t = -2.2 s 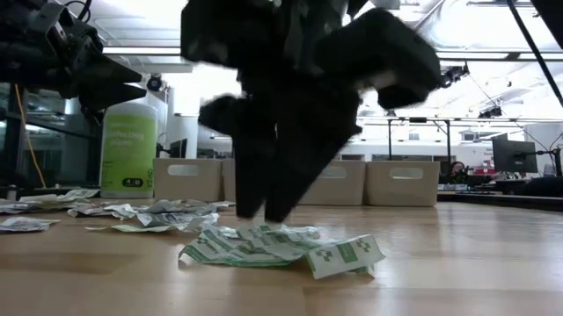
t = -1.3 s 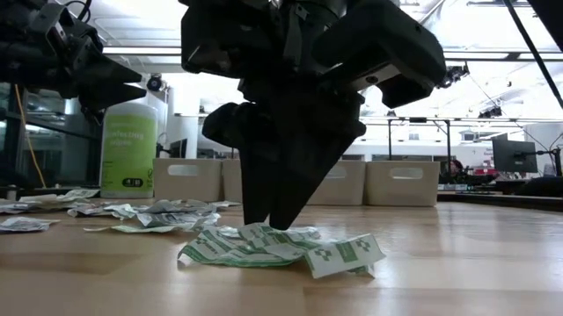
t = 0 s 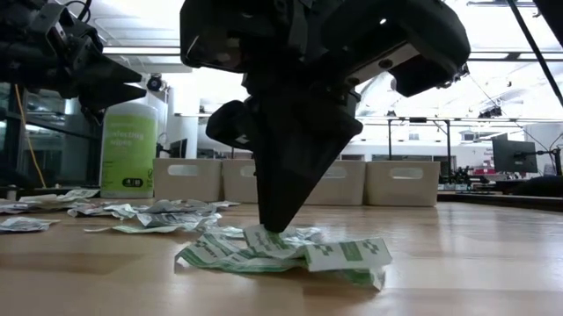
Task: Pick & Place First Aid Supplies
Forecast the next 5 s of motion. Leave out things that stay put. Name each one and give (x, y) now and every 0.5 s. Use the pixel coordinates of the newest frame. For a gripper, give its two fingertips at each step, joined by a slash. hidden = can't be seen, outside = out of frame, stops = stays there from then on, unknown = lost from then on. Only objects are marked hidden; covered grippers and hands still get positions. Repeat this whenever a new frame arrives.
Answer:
green and white wrapped bandage: (317, 250) (354, 179) (392, 107) (411, 130) (446, 207) (446, 207) (446, 207) (446, 207) (442, 195) (436, 175) (409, 131)
green and white wrapped bandage: (274, 258) (261, 250) (247, 243) stops
robot's right gripper: (273, 222)/(273, 222) (288, 139)/(288, 139) (383, 61)/(383, 61) (412, 96)/(412, 96) (429, 111)/(429, 111) (459, 173)/(458, 173) (461, 209)/(450, 204) (461, 213)/(453, 212) (464, 219)/(464, 219) (452, 192)/(452, 192) (413, 120)/(413, 120)

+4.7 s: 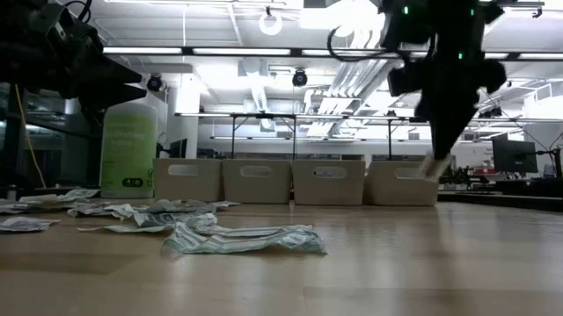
green and white wrapped bandage: (434, 167) (399, 122) (396, 140) (398, 165) (404, 175) hidden hidden hidden hidden hidden hidden
robot's right gripper: (440, 162)/(440, 162) (405, 113)/(405, 113) (403, 140)/(403, 140) (404, 162)/(404, 162) (405, 165)/(404, 163) (405, 163)/(399, 156) (359, 127)/(355, 126) (370, 117)/(352, 116) (347, 130)/(319, 119) (273, 139)/(263, 149) (364, 204)/(325, 191)

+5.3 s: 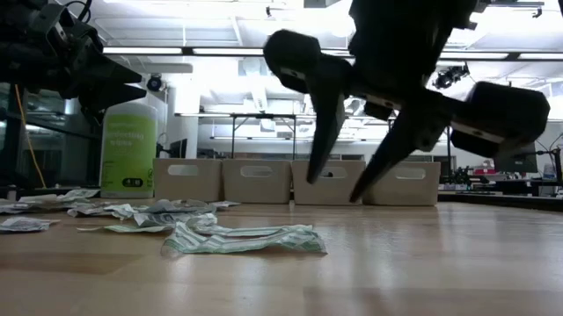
green and white wrapped bandage: (252, 231) (252, 231) (252, 231) (261, 230) (284, 230) (307, 229) (341, 211) (382, 182) (422, 153) (408, 157) (394, 162)
green and white wrapped bandage: (152, 226) (152, 226) (152, 226) (164, 226) (195, 224) (226, 222) (252, 222) (274, 222) (296, 223) stops
robot's right gripper: (350, 199)/(313, 181) (346, 205)/(303, 191) (333, 229)/(294, 216) (336, 266)/(297, 256) (348, 273)/(332, 270) (364, 263)/(363, 263) (469, 222)/(469, 222) (488, 159)/(488, 159) (436, 129)/(436, 129) (408, 109)/(408, 109) (403, 137)/(403, 137)

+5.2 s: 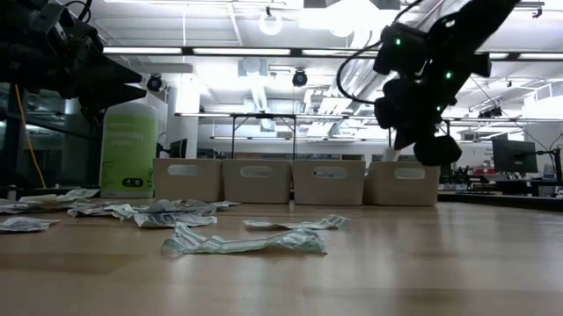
robot's right gripper: (397, 148)/(397, 148) (400, 157)/(397, 152) (398, 145)/(394, 131) (406, 127)/(405, 115) (408, 116)/(409, 104) (406, 102)/(405, 90) (417, 103)/(404, 87) (419, 127)/(385, 114) (366, 192)/(334, 174) (366, 222)/(338, 201) (340, 238)/(313, 216)

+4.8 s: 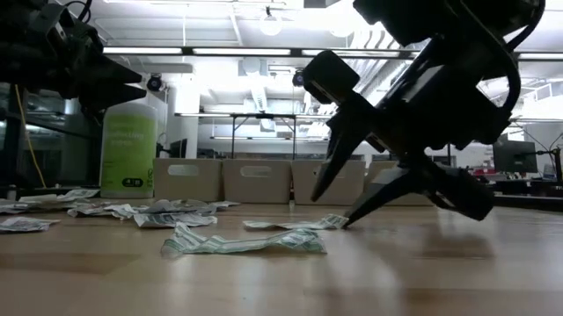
green and white wrapped bandage: (296, 223) (291, 223) (291, 217) (273, 198) (272, 133) (308, 110) (354, 100) (383, 119) (386, 146) hidden hidden
robot's right gripper: (342, 232)/(315, 210) (341, 240)/(321, 223) (331, 232)/(331, 232) (314, 186)/(314, 186) (299, 126)/(299, 126) (320, 102)/(320, 102) (367, 94)/(367, 94) (389, 114)/(389, 114) (395, 136)/(395, 136) (394, 149)/(393, 148) (394, 148)/(390, 139)

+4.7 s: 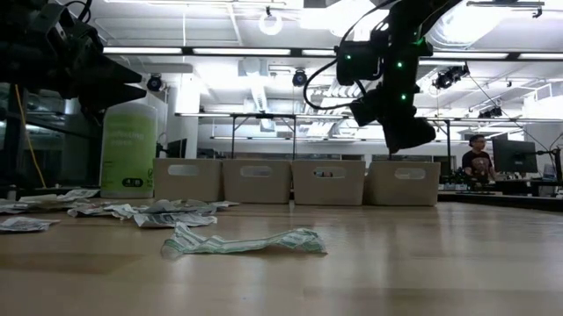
green and white wrapped bandage: (245, 241) (245, 241) (245, 241) (245, 241) (245, 241) (245, 241) (245, 241) (245, 241) (249, 241) (255, 241) (271, 234)
robot's right gripper: (395, 152)/(392, 148) (391, 137)/(389, 128) (400, 126)/(398, 120) (423, 122)/(405, 118) (386, 142)/(359, 132) (360, 185)/(322, 163) (333, 192)/(286, 161) (324, 228)/(269, 204) (338, 246)/(288, 232) (349, 256)/(323, 251) (333, 248)/(332, 248)

